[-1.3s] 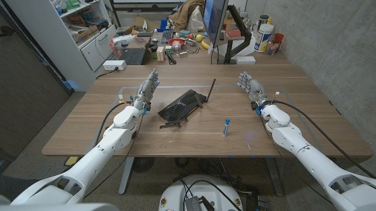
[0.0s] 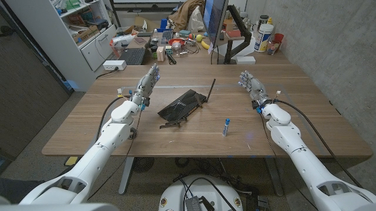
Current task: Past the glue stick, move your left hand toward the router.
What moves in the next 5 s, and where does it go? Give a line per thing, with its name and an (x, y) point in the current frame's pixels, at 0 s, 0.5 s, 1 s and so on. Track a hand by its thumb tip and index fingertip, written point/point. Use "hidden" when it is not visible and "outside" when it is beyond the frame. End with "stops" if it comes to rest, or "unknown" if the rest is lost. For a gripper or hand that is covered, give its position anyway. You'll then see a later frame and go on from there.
left hand: (158, 70)/(156, 64) (159, 66)/(157, 61) (160, 62)/(158, 57) (161, 59)/(159, 54) (163, 58)/(162, 53) (164, 56)/(164, 52) (168, 56)/(167, 52) (171, 57)/(169, 52) (173, 59)/(171, 53) (176, 62)/(172, 55) (179, 66)/(175, 57)

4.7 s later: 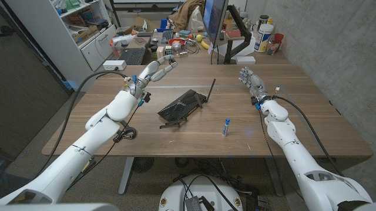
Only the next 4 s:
left hand: (177, 63)/(173, 56) (180, 68)/(175, 59) (183, 72)/(178, 63) (186, 77)/(181, 68) (187, 82)/(182, 73) (188, 86)/(183, 76) (188, 89)/(183, 79) (188, 92)/(183, 83) (189, 94)/(184, 86)

